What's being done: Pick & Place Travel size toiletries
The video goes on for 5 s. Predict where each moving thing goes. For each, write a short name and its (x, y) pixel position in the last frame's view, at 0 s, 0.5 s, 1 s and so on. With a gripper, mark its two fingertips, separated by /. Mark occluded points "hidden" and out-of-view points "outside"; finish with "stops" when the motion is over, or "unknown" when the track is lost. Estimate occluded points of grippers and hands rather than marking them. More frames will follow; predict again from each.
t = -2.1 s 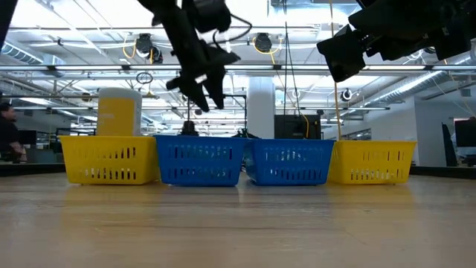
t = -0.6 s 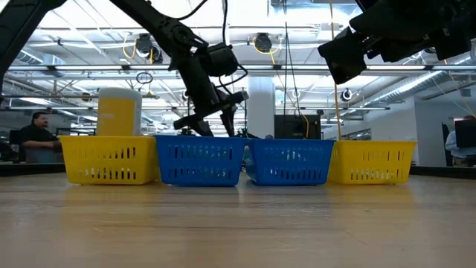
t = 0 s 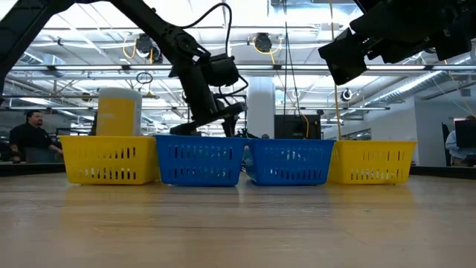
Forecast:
robot's left gripper: (210, 159)/(234, 151) (206, 170)/(232, 164) (210, 177)/(227, 174) (213, 159)/(227, 156) (240, 92)/(253, 85) (268, 40)/(281, 29) (271, 27)/(285, 15) (275, 32)/(289, 22) (274, 33)/(289, 22) (274, 34)/(295, 17) (273, 20)/(288, 8)
robot's right gripper: (349, 30)/(321, 54) (349, 30)/(321, 54) (349, 31)/(321, 54) (338, 37)/(314, 58) (294, 32)/(291, 50) (282, 36)/(284, 53) (276, 25)/(279, 43) (267, 28)/(271, 42) (267, 31)/(270, 42) stops

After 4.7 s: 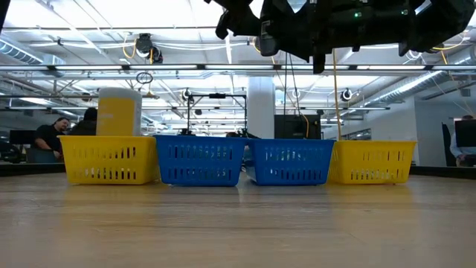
gray oblong case: (270, 26) (269, 31) (274, 61) (282, 78) (285, 103) (288, 120) (290, 133) (293, 147) stops
robot's left gripper: (275, 33)/(294, 18) (262, 11)/outside (249, 4)/outside (245, 17)/(258, 7) stops
robot's right gripper: (267, 31)/(269, 41) (268, 37)/(270, 46) (275, 68)/(277, 75) (287, 84)/(288, 92) (289, 102)/(291, 110) (282, 103)/(286, 112) (287, 116)/(293, 121) (293, 127)/(300, 132) (294, 147)/(301, 152) (295, 158)/(302, 163) (287, 163)/(293, 168)

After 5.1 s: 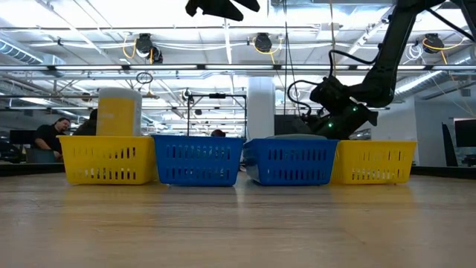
black oval item in clear bag: hidden hidden hidden (280, 95) (281, 56) (281, 31) (280, 21) (280, 28) (260, 51) (210, 81) (152, 98)
robot's left gripper: (244, 19)/(258, 9) (244, 20)/(257, 11) (244, 20)/(257, 11) (243, 20)/(257, 10) (250, 17)/(263, 4) (261, 10)/outside (269, 18)/(280, 2) (273, 14)/(274, 13) (260, 30)/(261, 30) (215, 65)/(215, 65) (157, 81)/(157, 81)
robot's right gripper: (287, 164)/(294, 169) (290, 166)/(290, 166) (282, 136)/(282, 136) (279, 66)/(279, 66) (288, 16)/(288, 16) outside outside outside (290, 3)/(288, 6) (291, 10)/(288, 20) (291, 11)/(288, 21)

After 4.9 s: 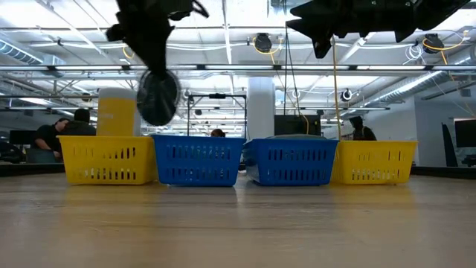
black oval item in clear bag: (158, 97) (127, 103) (118, 113) (118, 114) (116, 117) (121, 140) (123, 147) stops
robot's left gripper: (166, 79)/(166, 79) (133, 87)/(133, 87) (121, 97)/(121, 97) (119, 100)/(122, 100) (116, 98)/(125, 101) (115, 99)/(132, 103) (155, 97)/(169, 99) (182, 95)/(197, 94) (184, 95)/(198, 94) (184, 95)/(198, 94) (188, 94)/(203, 92)
robot's right gripper: (291, 11)/(288, 21) (291, 12)/(288, 21) (291, 13)/(288, 22) (291, 13)/(288, 23) (291, 14)/(288, 23) (291, 15)/(288, 24) (289, 72)/(289, 79) (284, 131)/(287, 135) (279, 155)/(284, 159) (280, 157)/(284, 160) (285, 163)/(292, 167)

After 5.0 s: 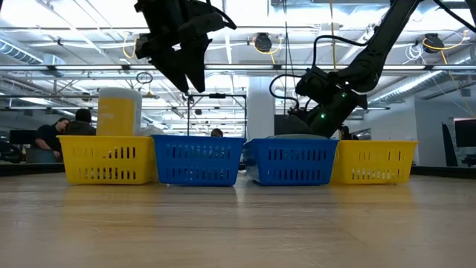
black round item in clear bag: hidden hidden hidden (266, 148) (267, 98) (292, 72) (311, 44) (323, 19) (318, 12) (314, 4) (282, 15)
robot's left gripper: (188, 94)/(203, 92) (189, 94)/(203, 92) (189, 94)/(203, 92) (189, 93)/(203, 92) (212, 84)/(226, 80) (238, 73)/(249, 67) (268, 58)/(276, 45) (298, 21)/(301, 0) (328, 5)/outside outside outside
robot's right gripper: (285, 163)/(292, 167) (283, 170)/(290, 173) (287, 172)/(287, 172) (278, 127)/(278, 127) (279, 67)/(279, 67) (290, 34)/(290, 34) outside outside outside outside outside

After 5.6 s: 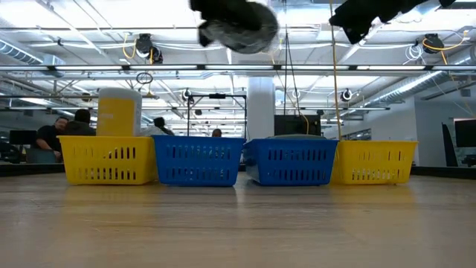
black round item in clear bag: (243, 28) (181, 48) (143, 64) (120, 75) (110, 109) (111, 127) (112, 132) (114, 131) (116, 130) (123, 134) (130, 139)
robot's left gripper: (260, 28)/(261, 27) (192, 54)/(193, 54) (155, 72)/(156, 71) (128, 81)/(129, 81) (111, 118)/(112, 118) (105, 124)/(111, 128) (106, 124)/(113, 128) (117, 127)/(122, 130) (141, 126)/(146, 127) (144, 107)/(149, 109) (158, 79)/(163, 79)
robot's right gripper: (337, 10)/(331, 18) (330, 23)/(326, 30) (330, 23)/(326, 30) (330, 24)/(326, 30) (330, 24)/(326, 30) (330, 24)/(326, 30) (331, 34)/(327, 40) (328, 27)/(324, 34) stops

